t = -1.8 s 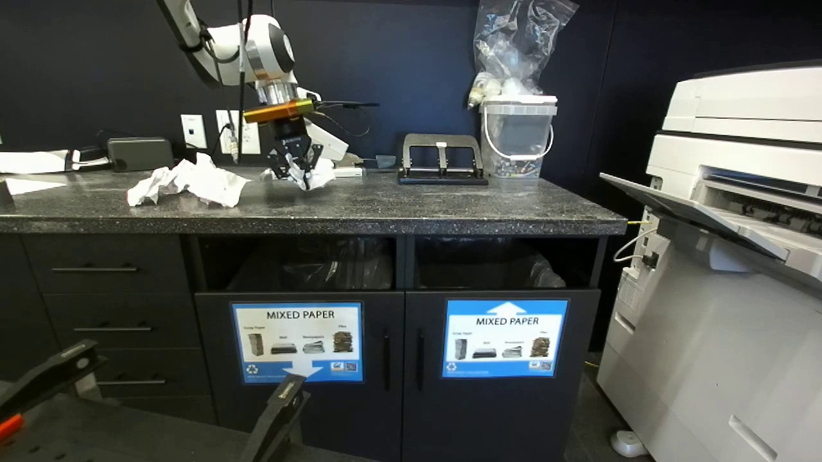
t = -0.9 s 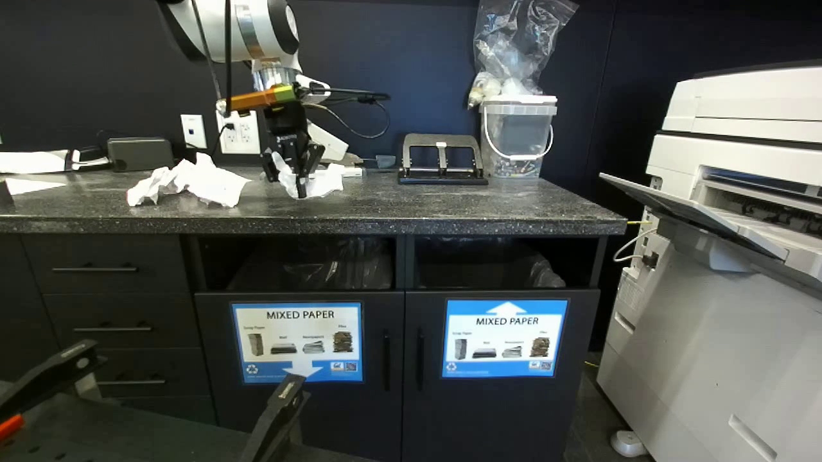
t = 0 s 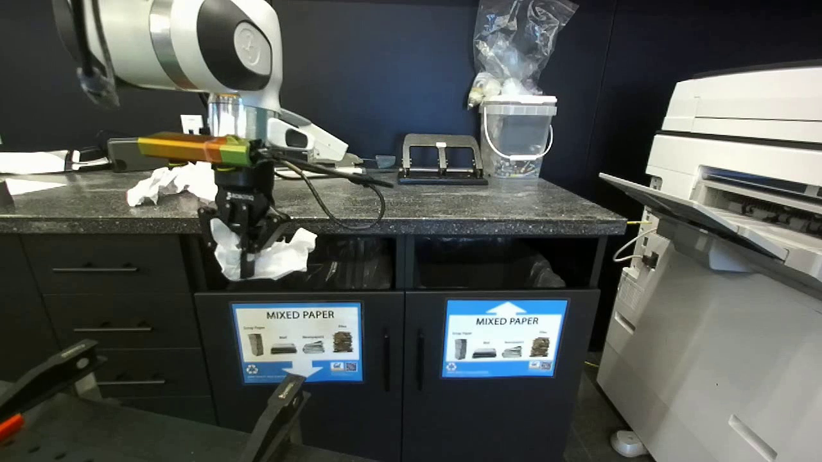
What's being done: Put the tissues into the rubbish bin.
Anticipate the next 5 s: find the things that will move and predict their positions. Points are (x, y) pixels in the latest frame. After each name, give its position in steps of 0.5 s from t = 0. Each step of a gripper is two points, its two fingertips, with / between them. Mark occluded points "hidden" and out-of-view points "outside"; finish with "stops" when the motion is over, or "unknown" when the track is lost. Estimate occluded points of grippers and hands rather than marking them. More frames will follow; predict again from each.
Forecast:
crumpled white tissue: (263, 253) (291, 288) hidden hidden hidden hidden hidden hidden hidden hidden hidden
gripper: (248, 275)/(242, 274) (277, 313)/(272, 312) (299, 319)/(294, 319) (309, 301)/(305, 301) (304, 282)/(300, 282) (304, 270)/(300, 270) (308, 268)/(304, 268) (321, 268)/(299, 266) (335, 269)/(298, 267) (347, 281)/(310, 278) (337, 279)/(298, 275)

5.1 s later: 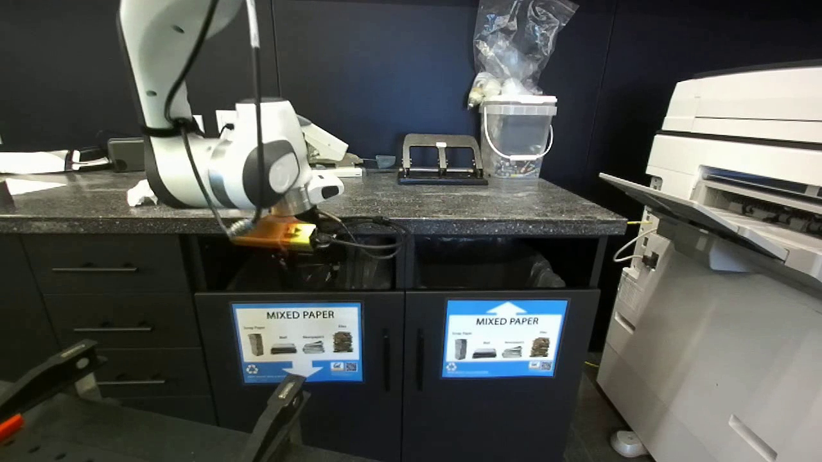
gripper: (333, 276)/(294, 273) (303, 221)/(260, 226) (243, 134)/(197, 136) (248, 152)/(199, 154) (267, 168)/(223, 170) (246, 174)/(204, 175) (236, 176)/(196, 178) (234, 176)/(194, 178) (232, 167)/(194, 172) (231, 174)/(193, 179) (231, 185)/(193, 190)

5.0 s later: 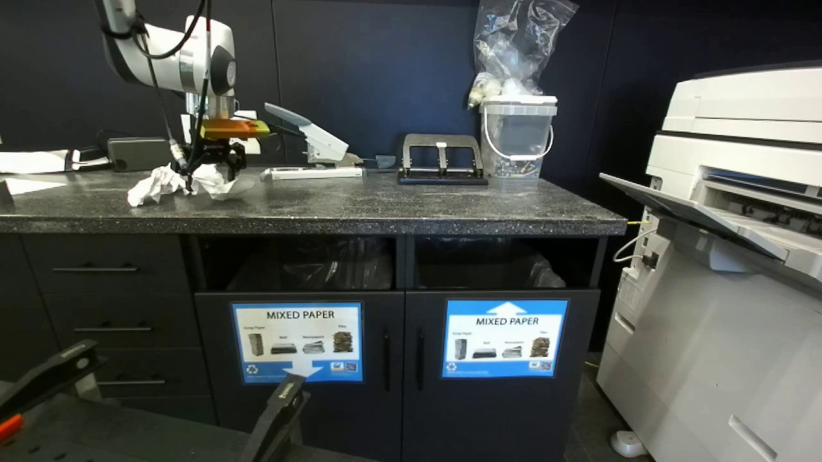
crumpled white tissue: (212, 180) (222, 185) (223, 190) (219, 198) (219, 224) (254, 263) (295, 289) hidden hidden hidden hidden
gripper: (231, 185)/(193, 190) (231, 195)/(210, 198) (236, 200)/(231, 200) (233, 212)/(229, 212) (228, 242)/(222, 243) (266, 274)/(260, 274) (308, 300)/(303, 299) (303, 285)/(298, 284) (306, 285)/(302, 285) (309, 275)/(305, 274) (313, 265)/(309, 264)

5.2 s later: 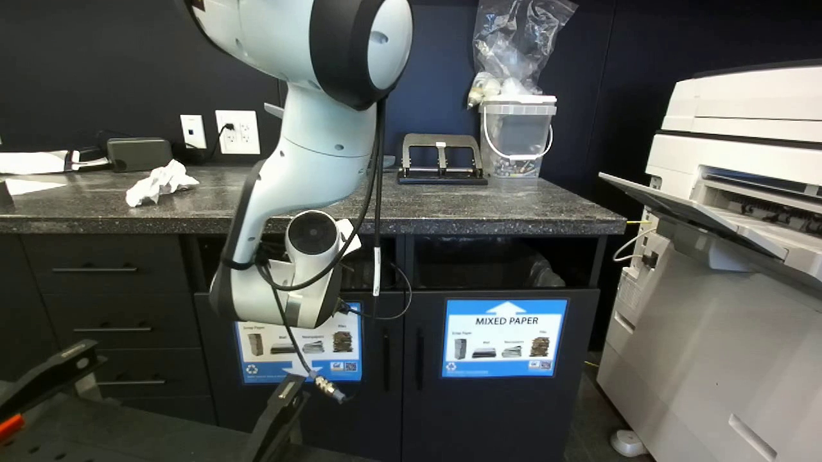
gripper: (317, 268)/(308, 265) (327, 271)/(299, 261) (332, 276)/(297, 267) (326, 282)/(289, 277) (311, 266)/(274, 262) (312, 266)/(274, 265) (320, 276)/(282, 280) (314, 277)/(276, 282) (293, 279)/(271, 281) (277, 275)/(270, 274) (272, 269)/(268, 268)

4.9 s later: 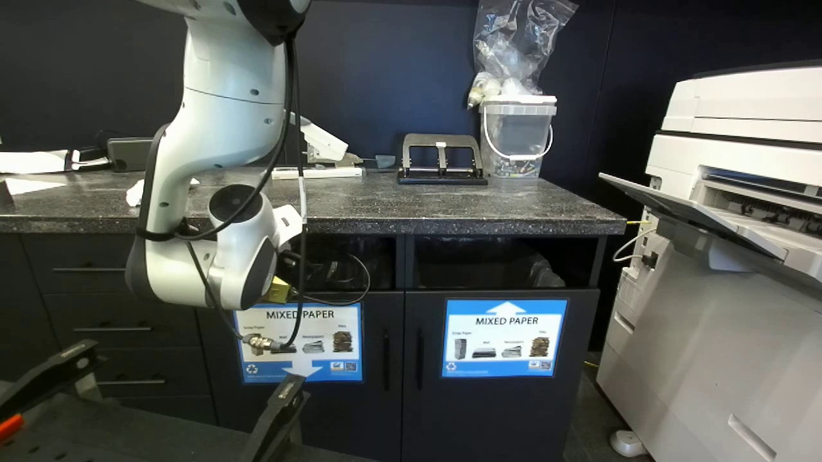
gripper: (273, 270)/(268, 269) (272, 265)/(268, 264) (282, 258)/(273, 255) (294, 259)/(265, 250) (306, 264)/(272, 255) (306, 286)/(270, 280) (282, 257)/(242, 257) (242, 193)/(194, 195) (164, 123)/(108, 118) (180, 153)/(130, 148) (189, 172)/(144, 166)

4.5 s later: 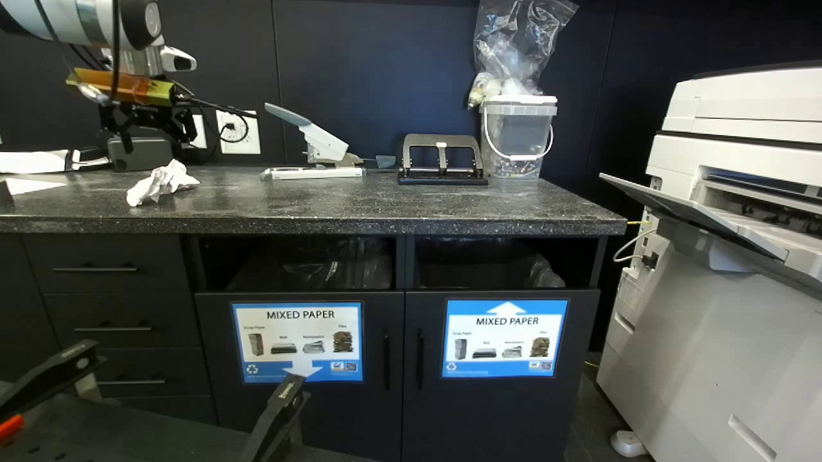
small twisted white tissue: (161, 184) (159, 183) (158, 182) (158, 181) (173, 179) (189, 177) (207, 179) (221, 197) (249, 236) (288, 266) (285, 266)
gripper: (181, 156)/(133, 151) (188, 171)/(143, 166) (171, 183)/(125, 177) (162, 191)/(134, 188) (161, 184)/(157, 184) (191, 181)/(185, 182) (207, 181)/(201, 181) (218, 199)/(211, 200) (242, 244)/(235, 244) (284, 271)/(278, 270) (288, 267)/(282, 266)

